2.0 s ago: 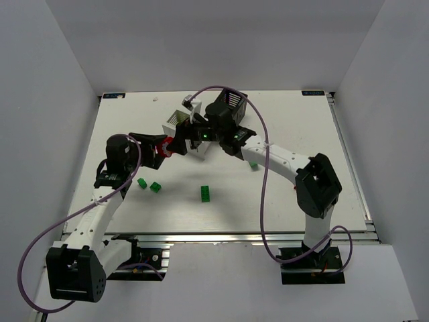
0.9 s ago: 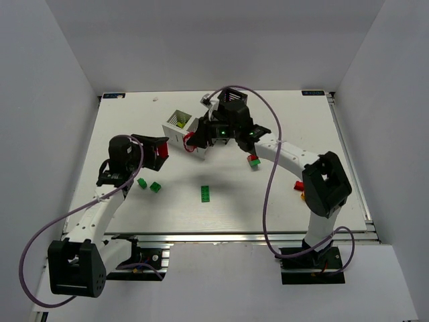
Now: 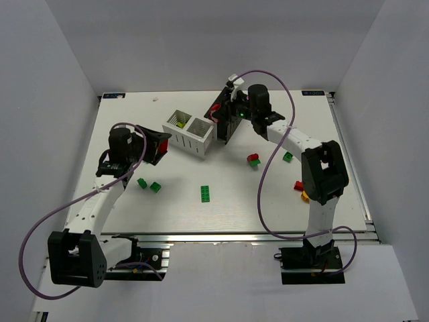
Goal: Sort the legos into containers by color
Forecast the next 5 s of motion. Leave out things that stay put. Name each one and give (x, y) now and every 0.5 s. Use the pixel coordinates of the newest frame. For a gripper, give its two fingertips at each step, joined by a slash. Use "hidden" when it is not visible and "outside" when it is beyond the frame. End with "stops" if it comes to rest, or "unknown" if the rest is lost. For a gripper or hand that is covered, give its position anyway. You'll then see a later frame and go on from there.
rounded red lego with white print: (215, 113) (203, 124) (200, 134) stops
red lego brick: (163, 146) (166, 144) (171, 139) (184, 127) (189, 127) (192, 128) (196, 130) (199, 134) stops
robot's left gripper: (167, 149)/(171, 135) (169, 147)/(174, 134) (174, 141)/(181, 128) (186, 129)/(197, 119) (193, 130)/(204, 122) (194, 130)/(205, 122) (193, 130)/(206, 120) (185, 118)/(199, 109) (155, 141)/(172, 132) (154, 153)/(171, 143) (156, 153)/(171, 142)
robot's right gripper: (213, 114)/(218, 110) (198, 126)/(202, 121) (195, 127)/(202, 118) (231, 107)/(237, 95) (246, 121)/(252, 110) (249, 122)/(255, 111) (249, 124)/(255, 112) (254, 130)/(262, 116) (249, 149)/(263, 138) (246, 153)/(260, 147) (246, 158)/(258, 153)

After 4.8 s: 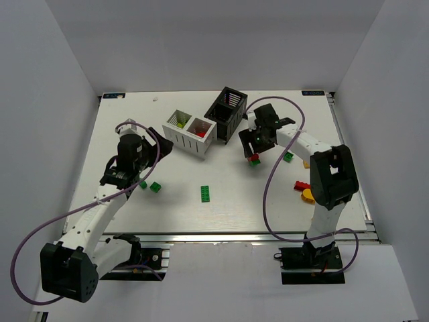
curved red lego brick: (253, 158) (251, 158) (247, 150) (237, 116) (227, 90) (220, 84) (214, 88) (213, 89) (219, 84) (221, 88) (204, 114)
green lego brick: (255, 163) (254, 163) (251, 156) (241, 124) (229, 99) (222, 94) (219, 98) (218, 99) (212, 110) (201, 114) (182, 118)
robot's left gripper: (155, 153)/(171, 142) (156, 155)/(171, 144) (165, 156)/(179, 148) (191, 140)/(200, 141) (204, 107)/(210, 114) (211, 94)/(214, 98) (213, 93)/(213, 95) (213, 94)/(213, 95) (206, 106)/(206, 107) (190, 109)/(192, 108) (172, 116)/(177, 114)
robot's right gripper: (246, 156)/(259, 151) (246, 161)/(257, 157) (247, 160)/(253, 157) (239, 117)/(244, 115) (227, 87)/(229, 87) (222, 84)/(222, 84) (216, 90)/(216, 90) (216, 89)/(216, 89) (223, 84)/(224, 84) (224, 93)/(227, 92) (201, 122)/(205, 117)

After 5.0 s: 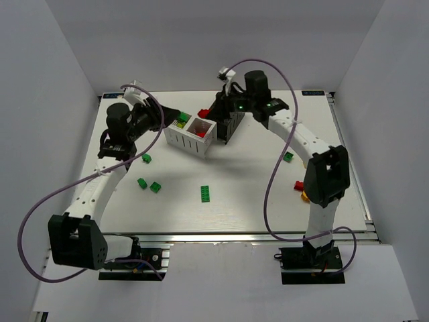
curved red lego brick: (204, 113) (200, 127) (200, 129) stops
green lego brick: (182, 117) (172, 131) (170, 140) (177, 134) (205, 116) (221, 107) (222, 116) hidden hidden hidden hidden
robot's left gripper: (174, 112)/(179, 111) (164, 126)/(170, 125) (161, 135)/(168, 134) (170, 126)/(176, 125) (208, 106)/(214, 105) (215, 103)/(220, 102) (212, 104)/(222, 101) (197, 101)/(204, 100) (165, 142)/(181, 138) (164, 150)/(179, 145) (162, 152)/(177, 146)
robot's right gripper: (206, 116)/(210, 112) (201, 130)/(205, 125) (201, 132)/(205, 126) (200, 130)/(209, 117) (259, 122)/(259, 122) (262, 133)/(269, 126) (265, 136)/(277, 124) (281, 161)/(288, 152) (300, 188)/(308, 172) (298, 189)/(303, 177) (294, 181)/(295, 177)

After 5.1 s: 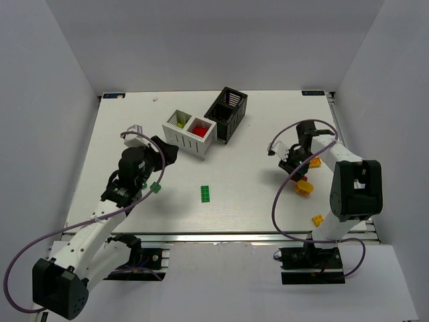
long red lego brick: (299, 178) (241, 117) (212, 111) (206, 119) (203, 123) (202, 124) (202, 123) (199, 129) stops
oval yellow lego: (304, 188) (245, 131) (209, 122) (202, 130) (198, 134) (192, 134) (181, 137) (178, 138) (190, 122) (211, 102) (226, 91)
robot's left gripper: (162, 152)/(177, 146) (162, 155)/(176, 148) (180, 146)/(194, 141) (187, 137)/(201, 133) (192, 138)/(202, 134) (191, 135)/(197, 133) (178, 139)/(184, 137) (178, 140)/(184, 138) (189, 121)/(195, 120) (215, 96)/(220, 94) (228, 92)/(231, 89)
robot's right gripper: (292, 178)/(293, 174) (236, 118)/(239, 113) (207, 107)/(211, 105) (202, 117)/(206, 117) (197, 120)/(201, 119) (199, 118)/(204, 117) (198, 119)/(203, 117) (193, 120)/(202, 115) (213, 105)/(213, 104) (249, 108)/(249, 108) (262, 113)/(262, 113)

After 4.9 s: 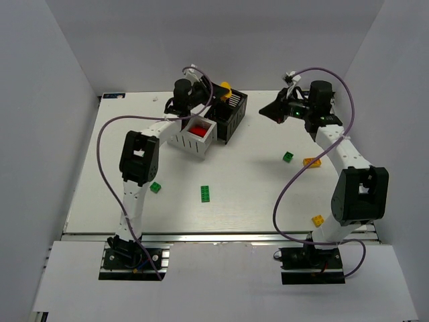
rectangular yellow lego brick: (312, 162) (312, 162) (312, 162) (312, 162) (312, 162) (311, 162) (310, 162) (291, 148) (250, 118) (237, 104) (232, 95)
robot's left gripper: (225, 93)/(229, 90) (230, 94)/(234, 91) (227, 91)/(235, 85) (212, 93)/(216, 92) (159, 131)/(178, 124) (150, 160)/(168, 151) (151, 162)/(168, 152) (152, 165)/(169, 155) (153, 167)/(169, 157) (150, 169)/(166, 157) (150, 170)/(166, 158)
robot's right gripper: (259, 111)/(259, 111) (265, 117)/(265, 117) (267, 116)/(268, 115) (274, 133)/(286, 120) (303, 165)/(300, 148) (316, 169)/(311, 153) (313, 167)/(310, 157) (306, 165)/(305, 159) (245, 120)/(247, 113) (230, 88)/(236, 85) (225, 90)/(231, 87)

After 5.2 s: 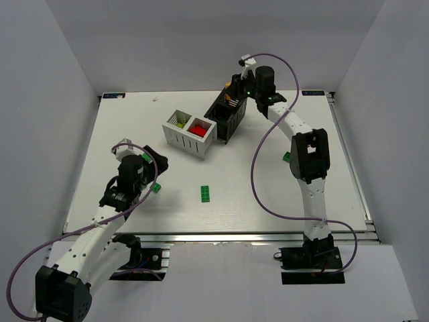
rectangular yellow lego brick: (230, 91) hidden (229, 101) stops
small square yellow lego: hidden hidden hidden (318, 220) (318, 220) (318, 220) (318, 220) (318, 220) (317, 219) (315, 217) (311, 214)
robot's left gripper: (149, 169)/(165, 158) (146, 154)/(164, 144) (146, 150)/(164, 143) (154, 151)/(172, 145) (154, 153)/(171, 146) (155, 151)/(172, 145) (162, 156)/(177, 150) (159, 162)/(174, 155) (153, 172)/(168, 163) (153, 175)/(168, 166) (152, 175)/(167, 166)
robot's right gripper: (226, 91)/(231, 88) (223, 97)/(236, 88) (284, 121)/(287, 115) (315, 190)/(319, 178) (311, 210)/(312, 196) (310, 222)/(314, 207) (311, 207)/(311, 187) (325, 221)/(319, 201) (326, 221)/(317, 201) (318, 222)/(309, 202) (310, 217)/(305, 202)

